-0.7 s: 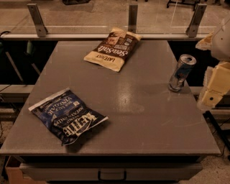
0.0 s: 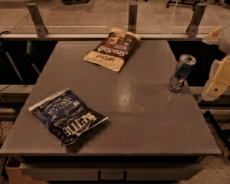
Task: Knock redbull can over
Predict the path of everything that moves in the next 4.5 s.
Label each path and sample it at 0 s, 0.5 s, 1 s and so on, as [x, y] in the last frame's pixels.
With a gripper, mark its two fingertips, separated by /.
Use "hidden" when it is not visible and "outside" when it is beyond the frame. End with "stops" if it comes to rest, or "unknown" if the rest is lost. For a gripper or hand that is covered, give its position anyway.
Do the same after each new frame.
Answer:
blue and silver Red Bull can: [182, 73] [182, 73] [182, 73] [182, 73] [182, 73] [182, 73] [174, 77] [163, 82] [152, 88] [152, 88]
robot gripper: [203, 40]/[204, 98] [206, 41]/[204, 91] [208, 42]/[204, 83] [204, 52]/[199, 88] [193, 56]/[189, 91] [180, 55]/[178, 90] [174, 53]/[174, 88] [173, 50]/[174, 86] [171, 47]/[174, 84] [191, 47]/[189, 83]

